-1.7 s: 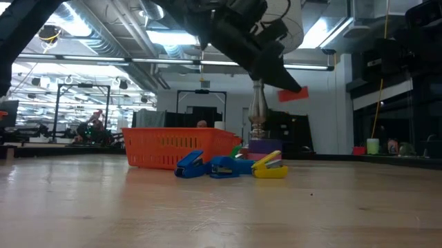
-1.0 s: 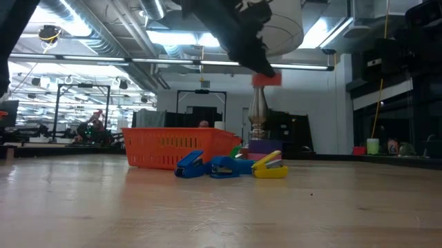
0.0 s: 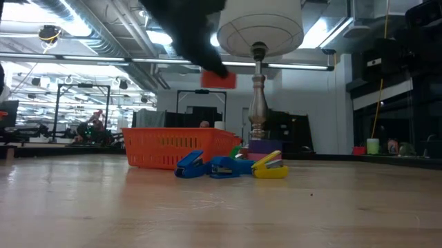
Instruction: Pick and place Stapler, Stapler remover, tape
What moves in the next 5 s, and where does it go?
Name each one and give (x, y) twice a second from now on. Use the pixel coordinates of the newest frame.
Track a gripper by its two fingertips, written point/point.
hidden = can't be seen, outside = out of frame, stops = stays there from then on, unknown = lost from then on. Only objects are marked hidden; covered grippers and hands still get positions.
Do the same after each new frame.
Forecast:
red tape roll: (218, 80) (186, 90) (176, 99) (179, 114) (182, 124) (183, 128) stops
robot's left gripper: (225, 75)/(226, 75) (188, 88)/(188, 88) (184, 92)/(184, 92) (188, 115)/(189, 115) (188, 128)/(189, 128) (185, 127)/(187, 127) (206, 97)/(209, 97) (235, 77)/(238, 74) (238, 76)/(240, 73) (265, 94)/(269, 93) (296, 98)/(300, 98)

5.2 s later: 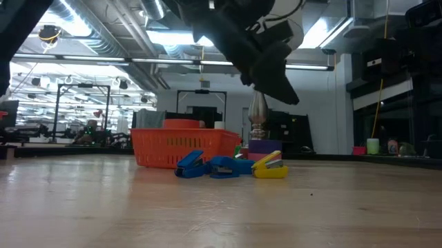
purple tape roll: (265, 147) (265, 147) (263, 147) (260, 146) (268, 136) (271, 134) (275, 131) (260, 95) (227, 75) (192, 92) (181, 110)
pink tape roll: (264, 161) (264, 161) (263, 161) (261, 161) (269, 152) (279, 154) (298, 161) stops
robot's left gripper: (293, 103)/(297, 104) (280, 119)/(284, 120) (271, 145)/(275, 148) (267, 148)/(270, 152) (285, 132)/(286, 132) (287, 133)/(288, 133) (283, 132)/(284, 133) (266, 98)/(266, 97) (231, 76)/(231, 75) (197, 96)/(197, 95) (190, 110)/(190, 109)

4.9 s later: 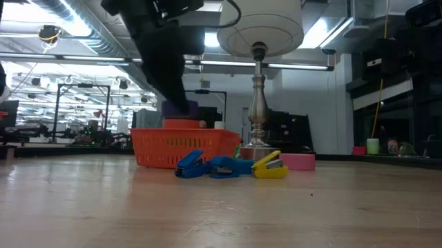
pink tape roll: (298, 162) (298, 162) (298, 162) (298, 162) (298, 162) (298, 162) (298, 162) (297, 162) (294, 158) (274, 132) (251, 102)
robot's left gripper: (186, 112)/(186, 111) (190, 110)/(190, 109) (189, 112)/(190, 110) (204, 92)/(204, 89) (247, 64)/(249, 62) (280, 102)/(283, 102) (302, 138)/(301, 141) (299, 162)/(297, 167) (295, 165)/(294, 166) (291, 130)/(291, 131) (268, 88)/(268, 88)

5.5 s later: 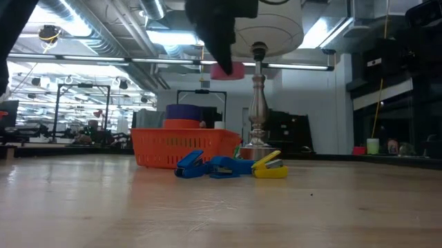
pink tape roll: (227, 71) (205, 76) (184, 81) (186, 90) (186, 91) (185, 93) (184, 94) (184, 96) stops
robot's left gripper: (229, 74)/(229, 74) (208, 77)/(206, 76) (187, 84)/(186, 83) (190, 92)/(190, 90) (191, 93)/(191, 90) (189, 95)/(189, 92) (189, 96)/(190, 94) (189, 101)/(190, 99) (189, 102)/(189, 98) (198, 82)/(199, 76) (253, 76)/(253, 71)

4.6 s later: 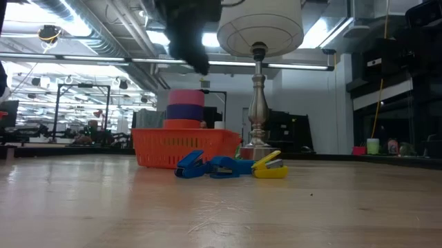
red tape roll: (182, 127) (182, 127) (177, 127) (172, 127) (142, 127) (128, 128) (104, 128) (91, 129) (81, 129) stops
purple tape roll: (185, 112) (185, 112) (180, 113) (175, 113) (145, 114) (131, 114) (108, 115) (95, 116) (84, 116) stops
pink tape roll: (186, 98) (186, 98) (181, 98) (176, 98) (147, 99) (133, 100) (112, 102) (98, 103) (86, 105) stops
orange plastic basket: (184, 148) (184, 148) (180, 148) (175, 148) (141, 147) (127, 147) (104, 146) (90, 145) (79, 145) stops
robot's left gripper: (206, 74)/(207, 68) (257, 90)/(257, 86) (259, 131)/(259, 130) (233, 147)/(233, 147) (187, 149)/(187, 149) (176, 154)/(176, 154) (144, 143)/(144, 143) (139, 141)/(139, 141) (143, 100)/(143, 100) outside outside

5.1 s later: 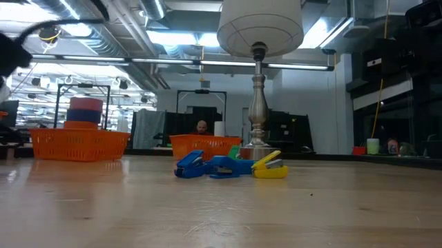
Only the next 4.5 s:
orange plastic basket: (1, 116) (28, 135) (65, 145) (98, 146) (130, 147) (144, 147) stops
robot's left gripper: outside outside (93, 166)/(93, 166) (144, 163)/(144, 163) (172, 128)/(171, 130) (235, 80)/(243, 77) (253, 95)/(266, 90) (239, 126)/(254, 123) (225, 141)/(241, 139) (226, 143)/(241, 141)

